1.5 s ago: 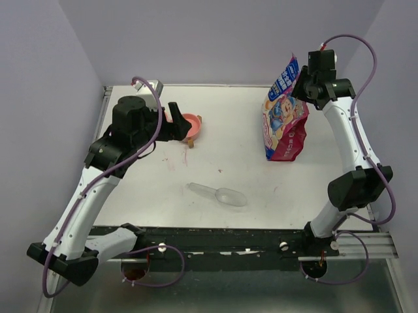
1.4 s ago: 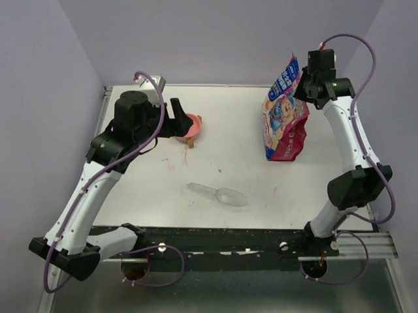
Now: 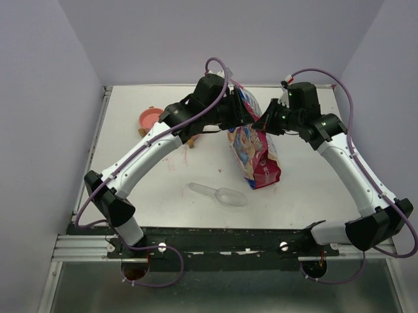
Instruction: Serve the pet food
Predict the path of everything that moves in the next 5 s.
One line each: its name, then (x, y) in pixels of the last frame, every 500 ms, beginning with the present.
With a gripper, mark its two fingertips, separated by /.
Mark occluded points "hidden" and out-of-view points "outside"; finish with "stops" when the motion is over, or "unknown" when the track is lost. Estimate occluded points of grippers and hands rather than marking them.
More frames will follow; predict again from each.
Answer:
robot's left gripper: (245, 123)/(253, 120) (247, 116)/(255, 113) (247, 112)/(253, 109) (251, 109)/(251, 109) (252, 112)/(252, 112) (254, 114)/(254, 114) (255, 111)/(257, 111) (254, 111)/(257, 110) (255, 111)/(259, 109) (256, 112)/(260, 110) (253, 111)/(258, 108)
robot's right gripper: (252, 127)/(252, 127) (252, 127)/(252, 127) (252, 127)/(252, 127) (251, 118)/(256, 119) (257, 106)/(263, 107) (260, 107)/(268, 107) (262, 106)/(269, 107) (260, 106)/(268, 106) (263, 107)/(265, 107) (263, 110)/(263, 110) (261, 110)/(261, 110)

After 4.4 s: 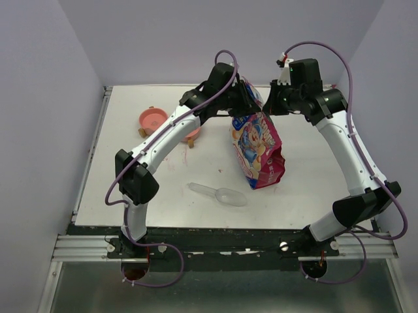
robot's left gripper: (256, 112)/(260, 110) (252, 113)/(260, 108) (252, 109)/(260, 104) (253, 107)/(257, 104) (257, 103)/(257, 103) (257, 104)/(257, 104) (257, 106)/(257, 106) (254, 118)/(254, 118) (254, 116)/(254, 116) (247, 113)/(248, 113) (245, 115)/(250, 112)
robot's right gripper: (263, 109)/(263, 109) (262, 110)/(262, 110) (261, 110)/(261, 110) (261, 110)/(261, 110) (262, 110)/(262, 110) (263, 108)/(263, 108) (266, 109)/(266, 109) (266, 114)/(266, 114) (264, 105)/(269, 105) (255, 108)/(261, 108) (259, 107)/(259, 107)

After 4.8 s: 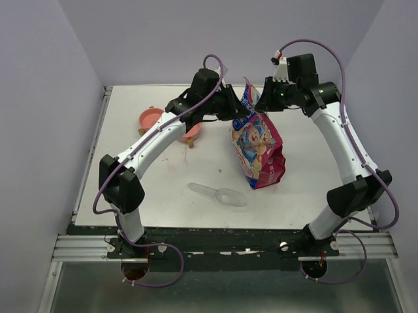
robot's left gripper: (246, 114)/(249, 113) (249, 106)/(255, 102) (250, 109)/(257, 103) (254, 105)/(260, 100) (257, 104)/(259, 102) (260, 103)/(260, 103) (258, 105)/(258, 105) (255, 109)/(255, 109) (254, 108)/(256, 108) (257, 108)/(257, 108) (238, 114)/(238, 114)
robot's right gripper: (256, 108)/(258, 108) (261, 108)/(261, 108) (265, 107)/(265, 107) (263, 107)/(263, 107) (264, 107)/(264, 107) (264, 107)/(266, 107) (265, 107)/(265, 107) (267, 108)/(267, 108) (261, 108)/(261, 108) (261, 108)/(261, 108) (278, 107)/(278, 107)

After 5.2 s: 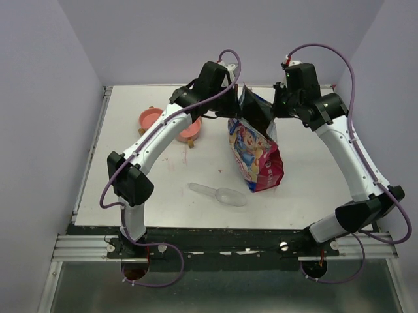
colorful pet food bag: (257, 142) (257, 142) (257, 142) (258, 142) (265, 146) (276, 152) (274, 154) (275, 153) (276, 141) (269, 139) (265, 142)
robot's left gripper: (243, 115)/(243, 115) (246, 115)/(246, 115) (247, 115)/(247, 115) (247, 115)/(247, 115) (254, 115)/(254, 115) (253, 126)/(253, 126) (225, 130)/(241, 130) (241, 127)/(247, 128) (266, 108)/(266, 108) (238, 133)/(238, 133) (223, 138)/(229, 139)
robot's right gripper: (270, 110)/(272, 110) (261, 124)/(277, 124) (260, 119)/(286, 122) (279, 118)/(285, 119) (306, 114)/(306, 114) (295, 127)/(295, 127) (277, 134)/(277, 134) (281, 131)/(281, 131) (299, 104)/(299, 104) (258, 126)/(258, 126) (260, 129)/(260, 129)

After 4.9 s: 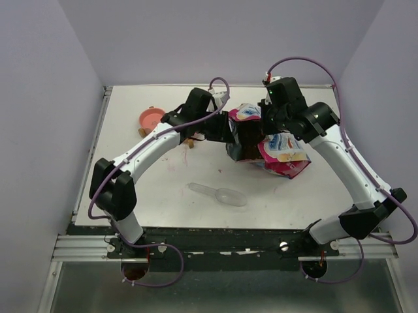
clear plastic scoop: (221, 195) (221, 195) (221, 195) (221, 195) (221, 196) (221, 197) (218, 187) (214, 178) (212, 174) (211, 173) (207, 170)
robot's left gripper: (230, 140)/(234, 140) (210, 155)/(211, 155) (208, 176)/(214, 177) (208, 182)/(215, 183) (205, 192)/(214, 192) (211, 197)/(219, 199) (211, 193)/(211, 193) (204, 167)/(212, 166) (199, 183)/(211, 183) (210, 187)/(214, 187) (200, 178)/(205, 179)
robot's right gripper: (260, 128)/(260, 128) (261, 130)/(261, 130) (261, 131)/(261, 131) (264, 135)/(264, 135) (262, 137)/(262, 137) stops

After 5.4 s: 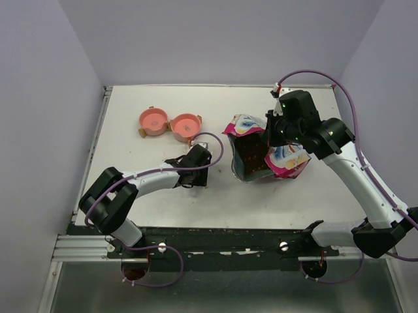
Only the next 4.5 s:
clear plastic scoop: (203, 168) (203, 168) (200, 167) (203, 166) (214, 167) (213, 171) (209, 167) (207, 162) (206, 161) (203, 163)
robot's left gripper: (196, 181)/(205, 182) (201, 180)/(206, 180) (201, 186)/(206, 187) (201, 187)/(205, 187) (206, 188)/(210, 187) (214, 186)/(219, 186) (203, 178)/(208, 178) (202, 177)/(213, 177) (202, 176)/(211, 176) (208, 175)/(212, 175)
robot's right gripper: (262, 138)/(262, 138) (262, 139)/(262, 139) (261, 138)/(261, 138) (259, 131)/(259, 131) (262, 127)/(262, 127) (264, 127)/(264, 127) (266, 131)/(266, 131) (267, 134)/(267, 134) stops

